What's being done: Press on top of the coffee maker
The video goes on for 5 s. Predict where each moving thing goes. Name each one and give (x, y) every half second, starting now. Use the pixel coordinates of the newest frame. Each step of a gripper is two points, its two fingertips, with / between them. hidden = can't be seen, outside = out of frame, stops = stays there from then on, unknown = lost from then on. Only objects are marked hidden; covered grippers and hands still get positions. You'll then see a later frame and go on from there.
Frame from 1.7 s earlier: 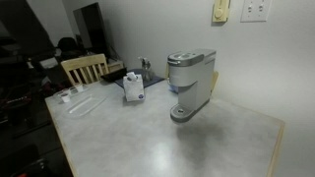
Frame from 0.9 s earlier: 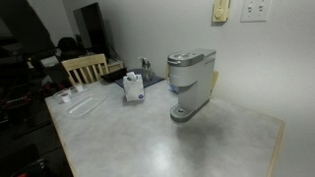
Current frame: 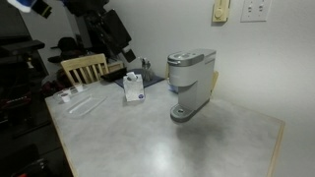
gripper: (131, 59)/(118, 54) (141, 54)/(126, 50) (140, 46)/(126, 43) (149, 34)/(134, 32) (152, 33)/(137, 32) (152, 33)/(137, 32) (162, 31)/(146, 31) (177, 35)/(161, 34) (179, 39)/(163, 36) (177, 40)/(161, 37) (180, 38)/(164, 36)

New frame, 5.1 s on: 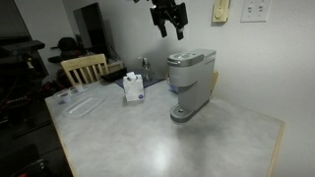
gripper: (181, 38)/(165, 37) (184, 41)/(177, 40) (181, 43)/(181, 43) (181, 47)/(180, 47) (180, 54)/(180, 53) (179, 54)/(179, 54) (180, 54)/(180, 54) (181, 55)/(181, 55) (180, 55)/(180, 55) (181, 55)/(180, 55) (181, 49)/(181, 49)

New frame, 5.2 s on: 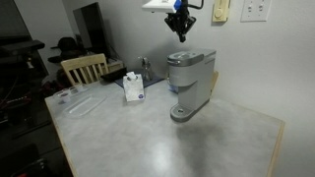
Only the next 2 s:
gripper: (183, 42)/(183, 42) (191, 31)/(184, 31) (192, 32)/(184, 31) (195, 30)/(180, 30) (196, 29)/(178, 28)

